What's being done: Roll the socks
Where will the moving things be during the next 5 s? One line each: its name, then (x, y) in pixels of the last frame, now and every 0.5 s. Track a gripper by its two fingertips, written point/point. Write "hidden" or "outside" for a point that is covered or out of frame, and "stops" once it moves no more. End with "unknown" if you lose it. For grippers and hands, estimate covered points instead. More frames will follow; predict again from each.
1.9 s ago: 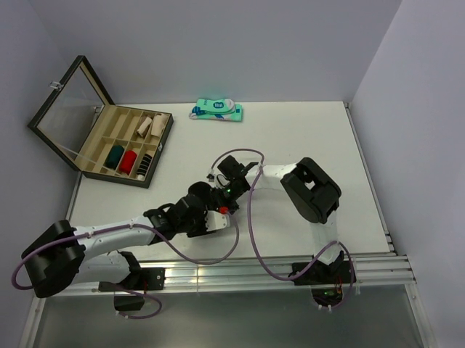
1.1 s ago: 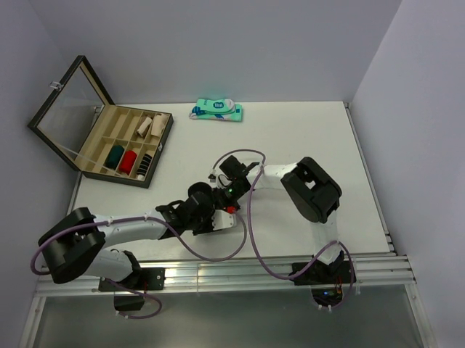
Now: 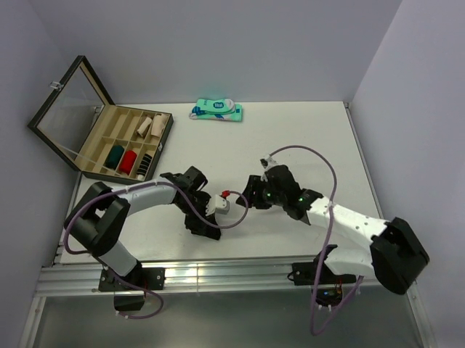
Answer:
robot's left gripper: (205, 232)/(205, 234) (195, 235)/(195, 236) (193, 235)/(193, 236) (193, 235)/(193, 236) (193, 234)/(193, 235) (197, 219)/(197, 220) (187, 207)/(187, 208) (185, 207)/(185, 207) (190, 205)/(190, 205) (196, 196)/(198, 197) (185, 165)/(191, 169)
robot's right gripper: (237, 201)/(246, 202) (230, 217)/(240, 212) (201, 236)/(209, 226) (192, 238)/(200, 227) (193, 235)/(195, 232) (199, 231)/(200, 230) (199, 232)/(201, 230) (202, 233)/(203, 231) (200, 236)/(201, 234) (192, 233)/(193, 232) (193, 232)/(193, 232)

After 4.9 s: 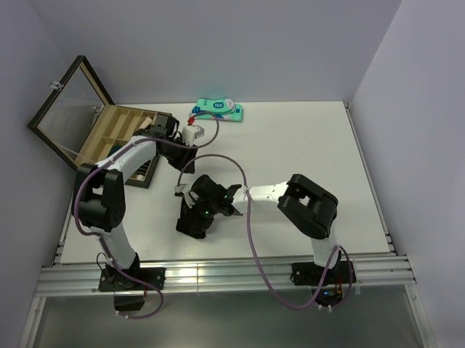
black sock: (193, 217) (193, 217) (195, 214) (194, 214) (192, 214) (192, 214) (193, 215) (187, 218) (183, 222) stops
robot's left gripper: (188, 167)/(194, 172) (162, 150)/(170, 156) (171, 195)/(176, 207) (186, 209)/(187, 224) (191, 220)/(190, 234) (194, 226)/(194, 226) (191, 227)/(191, 227) (186, 228)/(186, 228) (183, 234)/(183, 234) stops
robot's right gripper: (193, 232)/(193, 231) (193, 231)/(193, 231) (198, 228)/(198, 228) (198, 228)/(199, 228) (198, 228)/(199, 227) (201, 229)/(204, 229) (225, 223)/(231, 223) (227, 209)/(234, 206) (197, 227)/(205, 217) (189, 239)/(195, 227) (191, 236)/(192, 234)

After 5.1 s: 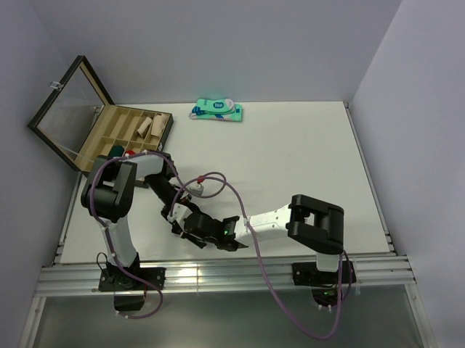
black sock: (183, 222) (185, 220) (189, 220) (190, 220) (193, 221) (196, 222) (197, 221) (197, 220) stops
robot's left gripper: (183, 229)/(183, 230) (183, 224)/(182, 226) (182, 209)/(182, 211) (188, 214)/(188, 214) (199, 210)/(199, 210) (204, 195)/(205, 196) (190, 162)/(193, 163) (167, 156)/(170, 159) (175, 202)/(179, 214) (189, 215)/(189, 233) (192, 224)/(191, 238)
robot's right gripper: (191, 236)/(192, 234) (190, 236)/(191, 234) (190, 236)/(191, 234) (191, 236)/(192, 234) (198, 237)/(199, 235) (199, 235)/(199, 234) (198, 236)/(199, 235) (198, 235)/(199, 234) stops

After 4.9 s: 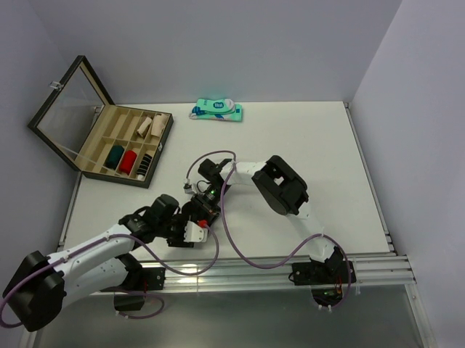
black sock: (195, 218) (195, 218) (193, 220) (187, 222) (185, 221) (184, 221) (184, 220) (185, 219) (186, 217) (187, 216) (192, 218)
robot's left gripper: (192, 225)/(190, 240) (192, 226)/(191, 230) (194, 230)/(193, 234) (187, 229)/(186, 231) (186, 230)/(185, 232) (186, 230)/(185, 231) (186, 230)/(185, 231) (187, 219)/(187, 221) (187, 217)/(186, 220) (185, 208)/(185, 211) (191, 216)/(191, 218)
robot's right gripper: (201, 232)/(202, 232) (201, 233)/(202, 233) (216, 218)/(221, 218) (232, 199)/(238, 197) (204, 228)/(212, 218) (191, 237)/(198, 224) (194, 230)/(194, 228) (195, 225)/(197, 223) (196, 225)/(197, 222) (201, 228)/(202, 226) (201, 228)/(203, 226)

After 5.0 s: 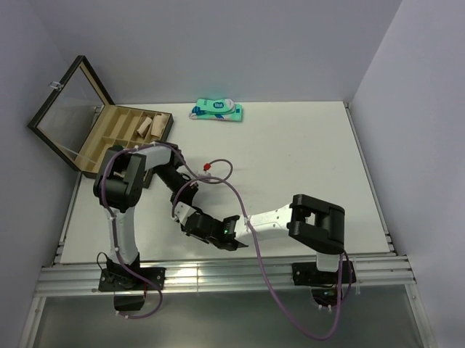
robot's left gripper: (191, 216)/(191, 218) (198, 215)/(198, 216) (203, 209)/(204, 211) (199, 182)/(202, 186) (164, 148)/(170, 151) (154, 159)/(160, 166) (179, 197)/(182, 214) (192, 216)/(191, 232) (193, 212)/(194, 225) (196, 216)/(195, 228) (199, 222)/(199, 222)

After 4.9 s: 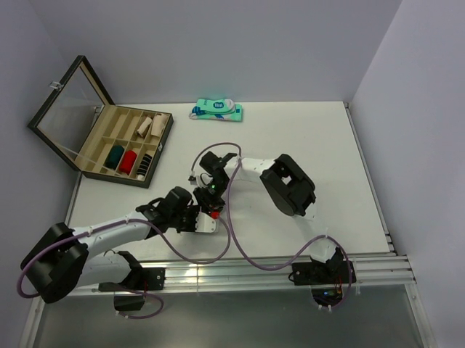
black sock: (199, 217) (203, 218) (210, 219) (209, 220) (204, 224) (203, 227) hidden hidden hidden (206, 224) (201, 214)
robot's left gripper: (198, 222)/(198, 223) (205, 222)/(205, 222) (213, 224)/(213, 224) (211, 225)/(211, 225) (204, 232)/(204, 232) (204, 232)/(204, 232) (204, 232)/(204, 232) (204, 230)/(203, 231) (198, 197)/(199, 199) (180, 177)/(184, 179) (170, 172)/(178, 172)
robot's right gripper: (202, 225)/(205, 225) (219, 215)/(226, 214) (242, 201)/(250, 201) (237, 207)/(245, 203) (215, 233)/(223, 223) (202, 240)/(209, 227) (205, 238)/(211, 227) (206, 234)/(209, 229) (206, 227)/(210, 222) (203, 222)/(208, 218) (197, 214)/(202, 212)

